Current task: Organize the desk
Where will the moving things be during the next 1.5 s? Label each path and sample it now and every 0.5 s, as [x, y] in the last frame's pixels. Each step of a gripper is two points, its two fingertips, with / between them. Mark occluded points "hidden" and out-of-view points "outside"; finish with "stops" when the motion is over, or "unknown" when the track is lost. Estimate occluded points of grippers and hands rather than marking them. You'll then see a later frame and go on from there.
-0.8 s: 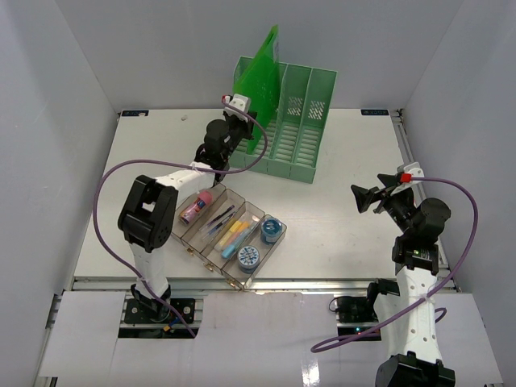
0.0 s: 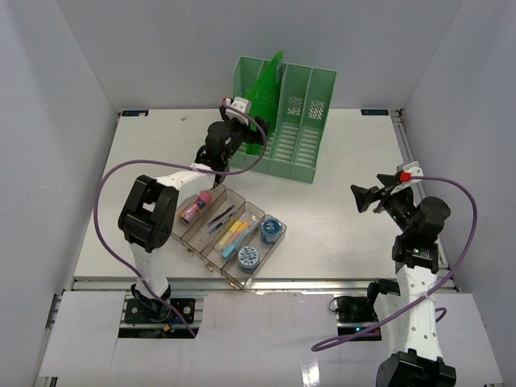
robot's left gripper: [246, 114]/[269, 122] [204, 96]/[233, 104] [190, 185]/[214, 198] [196, 197]/[218, 212]
robot's right gripper: [353, 184]/[378, 174] [353, 187]/[377, 179] [359, 190]/[384, 188] [366, 191]/[391, 194]

